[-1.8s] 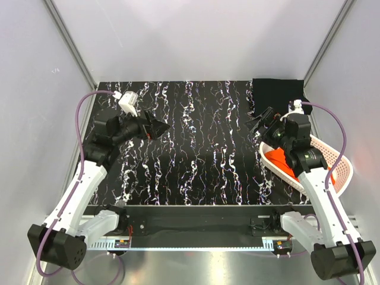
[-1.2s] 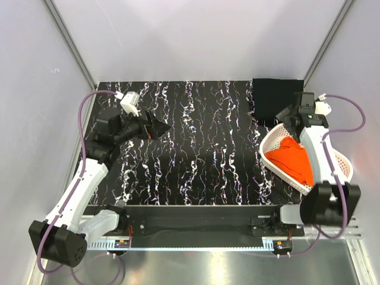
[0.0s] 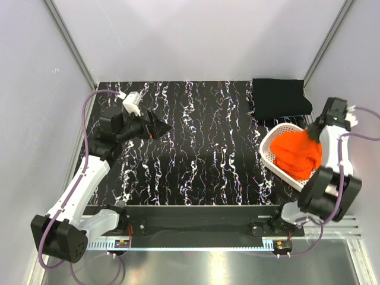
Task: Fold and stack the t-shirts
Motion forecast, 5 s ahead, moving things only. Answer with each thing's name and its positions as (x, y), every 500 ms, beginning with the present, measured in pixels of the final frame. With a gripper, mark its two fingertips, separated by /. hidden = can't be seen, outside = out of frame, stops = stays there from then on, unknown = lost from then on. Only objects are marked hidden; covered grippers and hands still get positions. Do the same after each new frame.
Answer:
orange t-shirt: (297, 154) (264, 133) (232, 111) (207, 109) (185, 111) (180, 129) stops
white perforated basket: (306, 160) (296, 158) (287, 155) (279, 153) (272, 150) (269, 148) (281, 151) (295, 154) (302, 156) stops
robot's left gripper: (156, 125)/(171, 126) (143, 121)/(159, 119) (132, 122)/(149, 117) (131, 122)/(148, 118) (140, 119)/(156, 119) (138, 123)/(155, 121) (138, 123)/(155, 121) (141, 127)/(157, 124) (154, 145)/(166, 138) (159, 151)/(170, 144) (168, 141)/(169, 141)
robot's right gripper: (310, 134)/(310, 134) (268, 74)/(268, 74) (205, 66)/(205, 66) (200, 46)/(200, 46) (180, 39)/(180, 39) (199, 112)/(210, 116) (222, 132)/(229, 136) (247, 145)/(255, 148) (215, 113)/(221, 115) (203, 109)/(209, 112) (201, 109)/(202, 110)

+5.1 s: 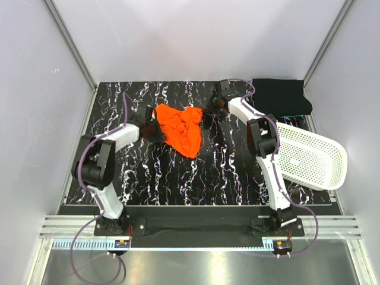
orange t-shirt: (180, 128) (176, 111) (186, 130) (191, 136) (193, 133) (192, 104) (199, 116) (193, 145) (196, 148) stops
robot's left gripper: (165, 138)/(165, 138) (135, 97)/(135, 97) (154, 125)/(158, 123) (141, 148)/(154, 143) (143, 140)/(151, 136) (131, 60)/(131, 60) (142, 119)/(142, 119) (143, 122)/(143, 122) (139, 147)/(139, 147) (144, 153)/(144, 153) (147, 152)/(147, 152)
robot's right gripper: (203, 110)/(203, 110) (240, 88)/(240, 88) (240, 130)/(240, 130) (237, 140)/(237, 140) (235, 127)/(235, 127) (258, 66)/(258, 66) (255, 110)/(255, 110) (250, 142)/(253, 143) (220, 137)/(226, 140) (208, 147)/(211, 150) (206, 151)/(209, 155)

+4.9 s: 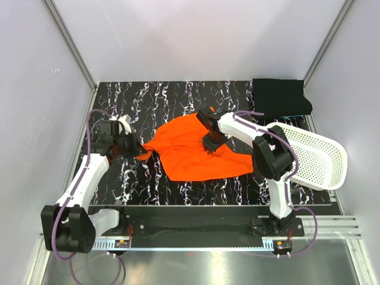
orange t-shirt: (196, 148) (196, 148) (198, 148) (188, 140) (173, 131) (181, 137) (188, 144) (196, 147) stops
robot's left gripper: (147, 152)/(147, 152) (147, 151)/(147, 151) (147, 151)/(147, 151) (141, 143)/(141, 143) (94, 121)/(94, 121) (117, 121)/(117, 121) (131, 127)/(131, 127) (134, 144)/(143, 141) (147, 131)/(151, 129) (155, 124)/(159, 123) (151, 127)/(157, 126)
robot's right gripper: (207, 151)/(210, 154) (205, 151)/(208, 155) (209, 152)/(209, 152) (223, 128)/(223, 128) (282, 118)/(282, 118) (239, 110)/(239, 110) (246, 101)/(246, 101) (257, 109)/(257, 109) (252, 108)/(252, 108) (249, 107)/(249, 107) (247, 107)/(247, 107)

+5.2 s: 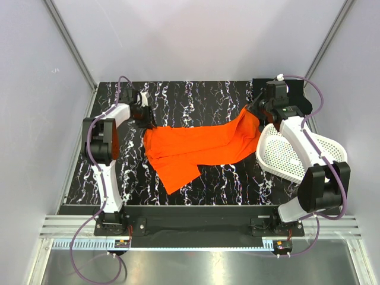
orange t-shirt: (198, 148) (198, 148) (188, 125) (177, 140) (175, 172) (179, 173) (180, 171) stops
robot's left gripper: (152, 127)/(156, 126) (155, 121)/(155, 121) (123, 78)/(123, 78) (52, 102)/(52, 102) (64, 74)/(64, 74) (124, 108)/(124, 108) (125, 112)/(125, 112) (120, 112)/(120, 112) (114, 111)/(114, 111) stops
robot's right gripper: (247, 108)/(247, 108) (246, 108)/(246, 108) (258, 93)/(258, 93) (296, 121)/(296, 121) (264, 106)/(264, 106) (230, 121)/(230, 121) (228, 111)/(230, 114) (230, 100)/(235, 106) (216, 111)/(221, 116) (212, 105)/(216, 108) (214, 120)/(219, 123)

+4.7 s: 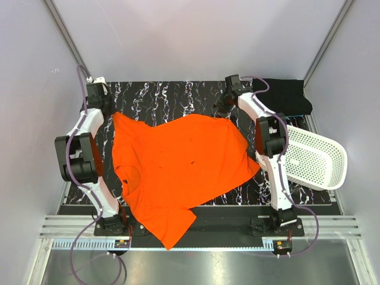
orange t-shirt: (178, 170) (178, 170) (178, 172) (178, 173) (178, 173) (179, 173) (181, 172) (184, 171) (185, 170) (185, 172) (187, 174)
robot's left gripper: (112, 110)/(112, 110) (113, 114)/(113, 114) (113, 117)/(113, 117) (119, 124)/(119, 124) (119, 124)/(119, 124) (120, 124)/(120, 124) (119, 124)/(119, 124) (117, 126)/(117, 126) (118, 127)/(118, 127) (119, 119)/(119, 119) (149, 152)/(149, 152)
robot's right gripper: (213, 107)/(218, 110) (216, 127)/(221, 130) (226, 144)/(227, 145) (225, 134)/(229, 136) (222, 131)/(225, 133) (221, 136)/(224, 138) (229, 130)/(229, 130) (233, 117)/(234, 118) (227, 110)/(231, 112) (223, 135)/(226, 136) (227, 115)/(232, 118)

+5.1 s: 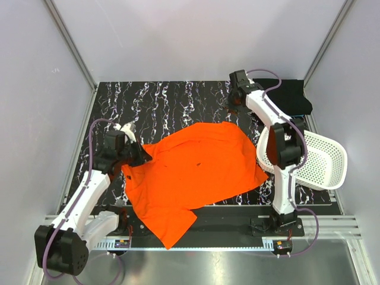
robot's left gripper: (152, 158)/(152, 158) (152, 158)/(152, 158) (151, 158)/(151, 158) (150, 157)/(150, 157) (147, 154)/(147, 154) (142, 151)/(142, 151) (138, 152)/(138, 152) (138, 151)/(138, 151) (138, 151)/(138, 151) (137, 149)/(137, 149) (133, 149)/(133, 149)
robot's right gripper: (224, 109)/(229, 111) (222, 118)/(226, 120) (221, 122)/(225, 124) (222, 122)/(225, 124) (224, 117)/(224, 117) (226, 99)/(226, 99) (228, 109)/(228, 109) (224, 104)/(229, 108) (220, 97)/(225, 101) (223, 122)/(227, 124) (228, 137)/(233, 138)

